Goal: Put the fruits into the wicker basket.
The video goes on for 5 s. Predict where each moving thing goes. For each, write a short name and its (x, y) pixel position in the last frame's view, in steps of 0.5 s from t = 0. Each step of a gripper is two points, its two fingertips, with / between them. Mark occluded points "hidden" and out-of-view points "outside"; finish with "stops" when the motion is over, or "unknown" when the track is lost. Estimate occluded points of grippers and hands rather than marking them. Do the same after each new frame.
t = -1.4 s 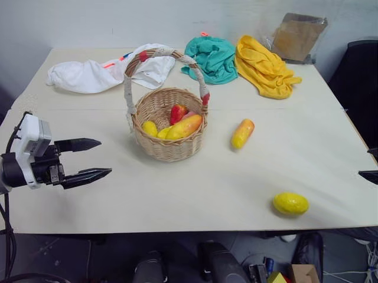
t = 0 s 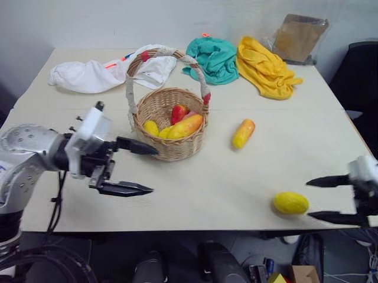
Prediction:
yellow oval fruit: (291, 203) (287, 196) (218, 130) (168, 117) (163, 118) (160, 119) (158, 119) (155, 119) stops
red and yellow mango: (243, 133) (242, 133) (242, 133) (242, 133) (241, 132) (237, 131) (236, 124) (197, 113) (155, 109) (144, 114) (144, 117)
wicker basket: (168, 114) (167, 114) (166, 114) (166, 114) (166, 114) (161, 113) (159, 113) (156, 113) stops
left gripper: (159, 153)/(154, 190) (173, 153)/(166, 191) (134, 131)/(141, 161) (120, 121)/(133, 149) (129, 116)/(141, 146) (136, 116)/(148, 145) (140, 115)/(152, 145) (129, 107)/(143, 140) (119, 103)/(134, 137) (119, 100)/(133, 134) (122, 96)/(137, 129)
right gripper: (305, 183)/(307, 214) (283, 187)/(281, 208) (215, 126)/(206, 144) (173, 99)/(157, 116) (214, 100)/(198, 114) (239, 114)/(221, 120) (244, 120)/(228, 124) (202, 113)/(191, 123) (163, 96)/(147, 110) (191, 91)/(172, 102) (201, 90)/(184, 96)

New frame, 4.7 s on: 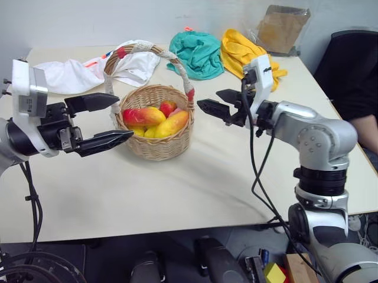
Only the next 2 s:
yellow oval fruit: (153, 119) (153, 119) hidden hidden (269, 126)
red and yellow mango: (144, 117) (144, 117) (168, 100) (254, 101) (279, 120)
wicker basket: (154, 113) (154, 113) (178, 96) (267, 98) (282, 121)
left gripper: (120, 98)/(134, 133) (123, 95)/(138, 127) (131, 92)/(145, 124) (151, 88)/(161, 119) (160, 87)/(167, 119)
right gripper: (216, 93)/(197, 103) (191, 88)/(175, 92) (212, 83)/(205, 86) (310, 86)/(299, 92) (343, 118)/(314, 129)

